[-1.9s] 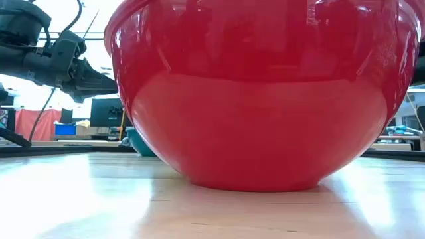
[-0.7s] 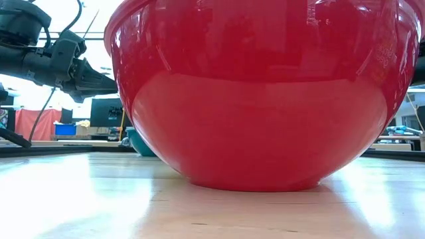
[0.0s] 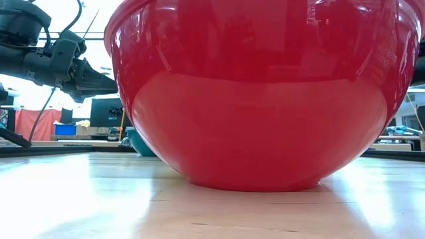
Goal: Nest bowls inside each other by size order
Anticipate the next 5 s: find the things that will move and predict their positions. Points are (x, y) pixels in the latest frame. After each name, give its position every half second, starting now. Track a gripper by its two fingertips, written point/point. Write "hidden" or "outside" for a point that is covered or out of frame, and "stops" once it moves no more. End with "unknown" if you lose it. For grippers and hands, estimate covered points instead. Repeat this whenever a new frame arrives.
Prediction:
left gripper: (122, 89)/(121, 86) (123, 81)/(121, 77) (118, 65)/(116, 58) (113, 48)/(110, 36) (113, 31)/(111, 16) (113, 41)/(115, 25) (112, 52)/(118, 32) (115, 60)/(128, 29) (117, 63)/(131, 29) (125, 52)/(137, 26) (131, 46)/(141, 24)

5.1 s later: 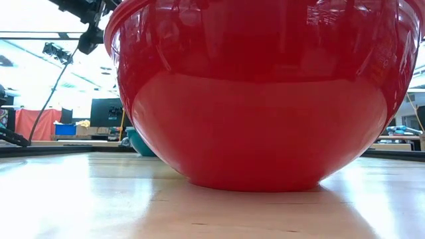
left gripper: (131, 45)/(141, 23) (137, 40)/(143, 19) (138, 30)/(142, 16) (137, 22)/(139, 14) (137, 20)/(138, 13) (137, 19)/(139, 12) (138, 19)/(140, 13) (139, 23)/(141, 16) (137, 31)/(140, 23) (139, 37)/(146, 20) (137, 42)/(149, 12)

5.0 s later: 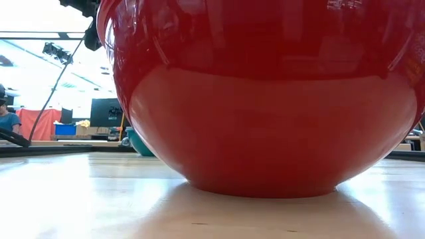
left gripper: (137, 42)/(149, 12) (140, 45)/(154, 13) (130, 71)/(150, 43) (120, 112)/(146, 92) (124, 140)/(147, 126) (132, 143)/(142, 131) (137, 128)/(142, 123) (158, 82)/(162, 77) (184, 57)/(188, 53) (209, 56)/(213, 52) (215, 65)/(219, 61)

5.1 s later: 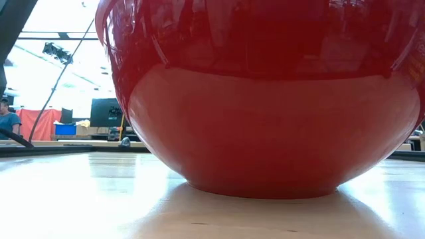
left gripper: (216, 66)/(220, 62) (212, 83)/(216, 79) (206, 103)/(210, 99) (202, 117)/(207, 113) (201, 121)/(209, 114) (198, 121)/(214, 110) (189, 73)/(206, 60) (183, 37)/(199, 20) outside outside outside

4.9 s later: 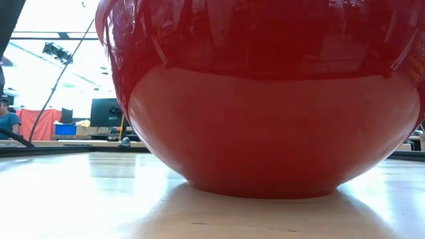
left gripper: outside outside outside (145, 33)/(146, 12) (125, 53)/(124, 35) (115, 55)/(114, 48) (117, 63)/(116, 60) (118, 75)/(118, 72) (120, 84)/(119, 81) stops

